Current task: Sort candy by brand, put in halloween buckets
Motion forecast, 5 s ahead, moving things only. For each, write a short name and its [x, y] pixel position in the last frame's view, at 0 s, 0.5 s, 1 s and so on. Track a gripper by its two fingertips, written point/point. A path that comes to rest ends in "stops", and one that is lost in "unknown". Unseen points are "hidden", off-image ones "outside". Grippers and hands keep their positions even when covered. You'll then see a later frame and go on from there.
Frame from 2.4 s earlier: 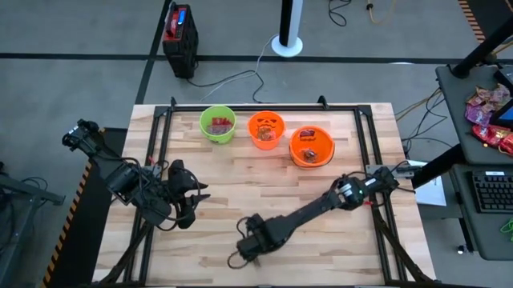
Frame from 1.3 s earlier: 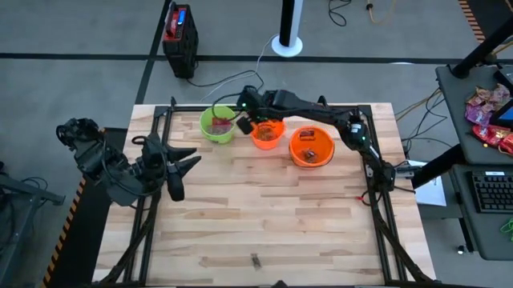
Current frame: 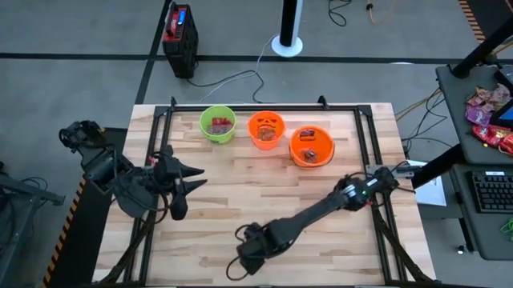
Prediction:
robot's left gripper: [205, 172]/[207, 180] [204, 174]/[206, 182] [204, 175]/[206, 182] [204, 175]/[206, 182] [205, 179]/[207, 186] [210, 184]/[212, 192] [214, 175]/[217, 182] [216, 162]/[220, 169] [256, 154]/[256, 155] [201, 122]/[201, 122] [202, 146]/[202, 146]
robot's right gripper: [258, 255]/[266, 248] [253, 259]/[261, 253] [244, 258]/[251, 253] [241, 267]/[250, 261] [244, 254]/[246, 253] [288, 134]/[288, 134] [316, 139]/[316, 139] [277, 145]/[279, 140] [290, 153]/[290, 149] [328, 159]/[327, 155] [334, 165]/[332, 161]

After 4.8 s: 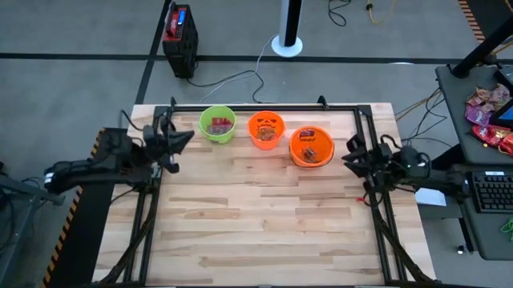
robot's left gripper: [196, 132]/[196, 132] [207, 151]/[207, 151] [207, 151]/[207, 151] [208, 152]/[208, 152] stops
robot's right gripper: [339, 163]/[337, 158] [330, 166]/[329, 162] [329, 167]/[328, 163] [332, 172]/[331, 168] [325, 179]/[324, 174] [326, 183]/[325, 179] stops

